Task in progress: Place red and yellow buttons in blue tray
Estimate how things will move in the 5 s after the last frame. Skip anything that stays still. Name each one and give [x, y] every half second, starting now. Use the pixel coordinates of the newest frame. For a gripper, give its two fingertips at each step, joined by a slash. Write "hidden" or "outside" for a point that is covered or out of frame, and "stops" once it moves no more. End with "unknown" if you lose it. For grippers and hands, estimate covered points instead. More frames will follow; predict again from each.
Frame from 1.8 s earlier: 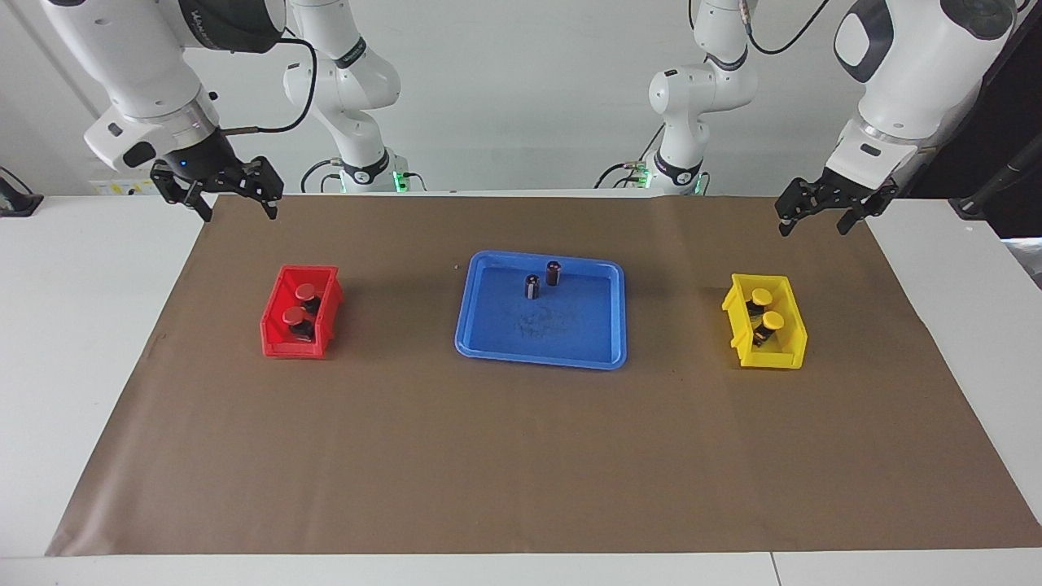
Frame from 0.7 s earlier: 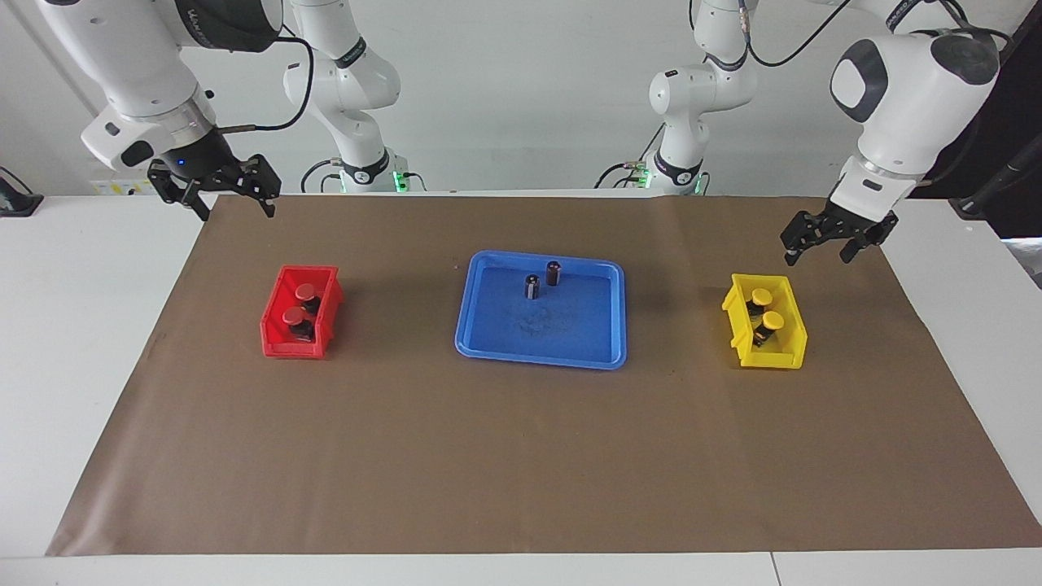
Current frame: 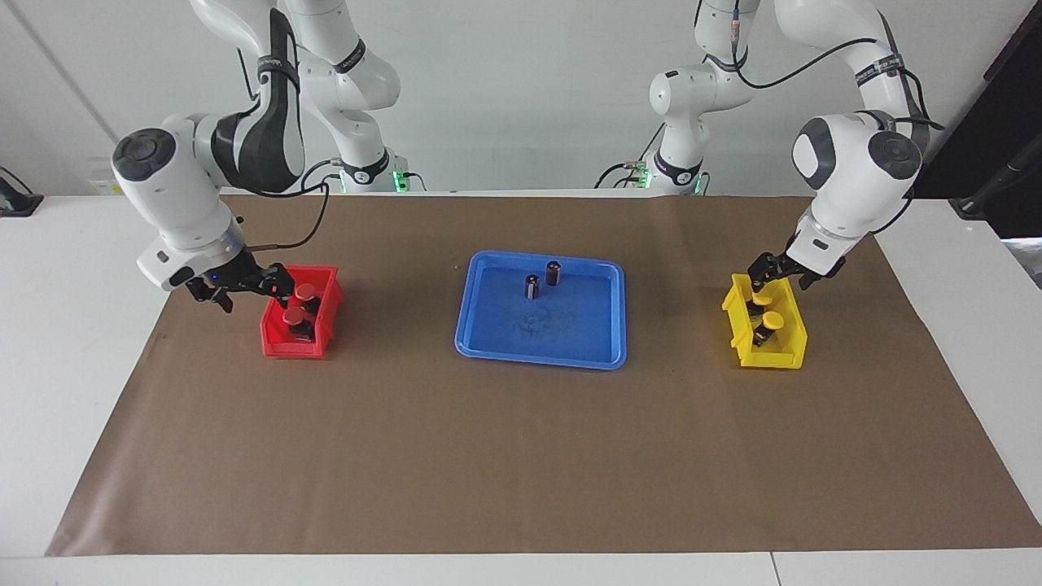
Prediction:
red push button: [298, 322] [298, 322] [298, 322] [298, 322] [298, 322] [287, 306] [412, 311] [524, 332] stops
robot's left gripper: [758, 291]/[802, 287] [761, 294]/[796, 291] [758, 293]/[787, 290] [755, 293]/[783, 289] [754, 293]/[782, 289] [756, 296]/[784, 292] [757, 299]/[785, 295] [748, 298]/[775, 294] stops
robot's right gripper: [231, 308]/[283, 305] [254, 321]/[295, 319] [268, 325]/[300, 323] [275, 325]/[304, 322] [282, 323]/[303, 322] [262, 305]/[285, 303] [402, 309]/[425, 308] [512, 333]/[533, 334] [517, 333]/[537, 335] [509, 328]/[544, 330] [388, 326]/[441, 330]

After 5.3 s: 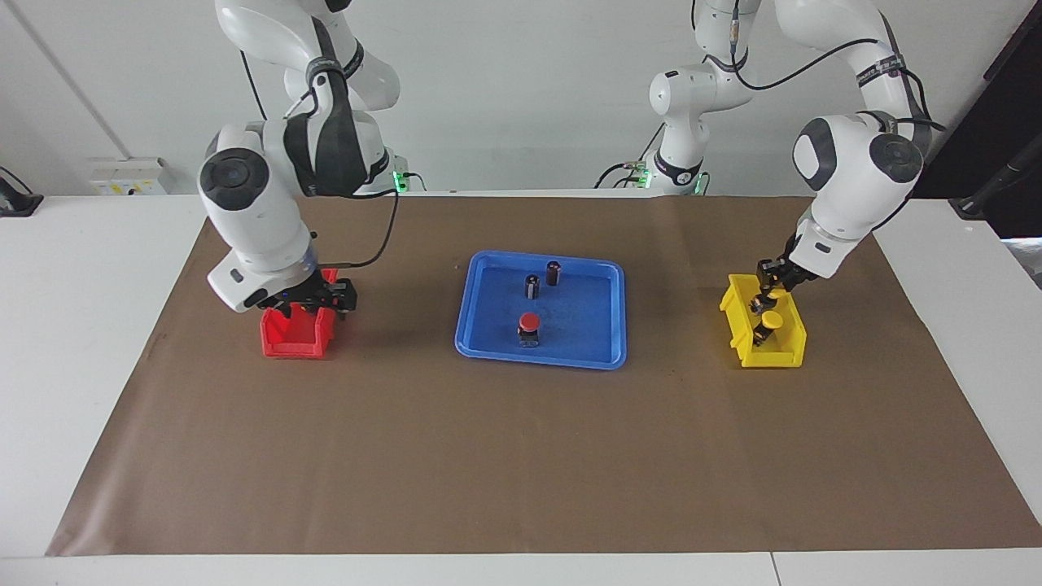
red push button: hidden [308, 298] [308, 298] [308, 298] [308, 298] [304, 293] [326, 284] [425, 298] [486, 321] stops
yellow push button: [764, 300] [754, 279] [653, 288] [587, 313] [566, 318] stops
robot's left gripper: [766, 293]/[785, 290] [754, 270]/[774, 268] [646, 279]/[667, 279] [578, 306]/[598, 308] [558, 313]/[579, 314] [554, 319]/[579, 319] [564, 305]/[606, 302] [723, 311]/[764, 307] [772, 306]/[810, 305] [763, 318]/[793, 315] [751, 321]/[781, 318]
robot's right gripper: [291, 315]/[340, 316] [260, 303]/[297, 302] [286, 300]/[316, 297] [291, 299]/[320, 296] [295, 300]/[316, 297] [290, 299]/[311, 296] [285, 270]/[309, 267] [430, 292]/[453, 292] [480, 319]/[500, 319] [478, 322]/[498, 322] [468, 322]/[501, 323]

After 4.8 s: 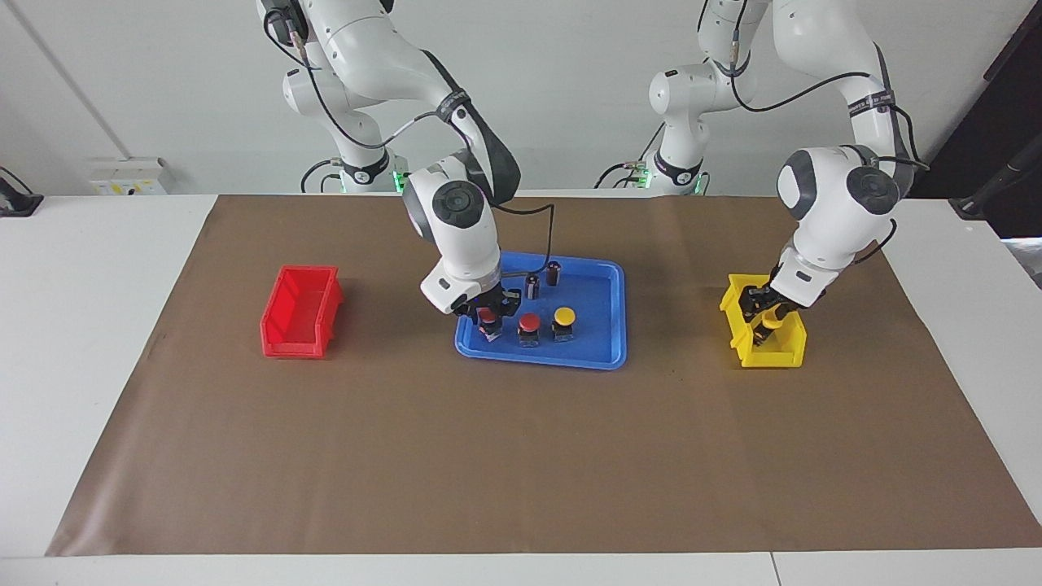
yellow push button: [767, 327] [767, 327] [767, 327] [767, 327] [767, 327] [769, 318] [745, 304] [683, 312] [628, 321] [597, 319] [593, 321]
robot's left gripper: [748, 321]/[778, 318] [758, 322]/[788, 318] [762, 323]/[792, 318] [760, 323]/[790, 319] [759, 325]/[788, 321] [766, 323]/[785, 321] [759, 286]/[781, 285] [669, 300]/[690, 301] [619, 318]/[640, 320] [589, 311]/[609, 315] [588, 314]/[608, 317]
robot's right gripper: [476, 322]/[498, 322] [441, 314]/[490, 316] [317, 264]/[376, 270] [204, 202]/[267, 204] [181, 201]/[241, 205] [180, 201]/[239, 206] [187, 202]/[246, 207] stops

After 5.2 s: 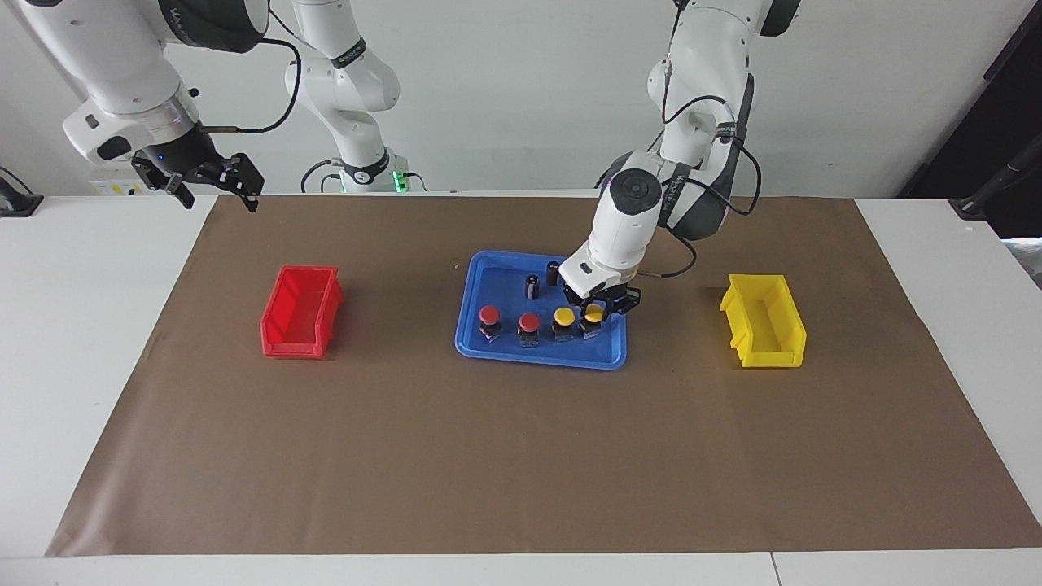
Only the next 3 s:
robot's left gripper: [584, 315]/[603, 318] [578, 316]/[607, 320] [584, 312]/[615, 315] [608, 283]/[652, 286] [732, 231]/[783, 224] [765, 209]/[817, 203] [787, 198]/[839, 192]

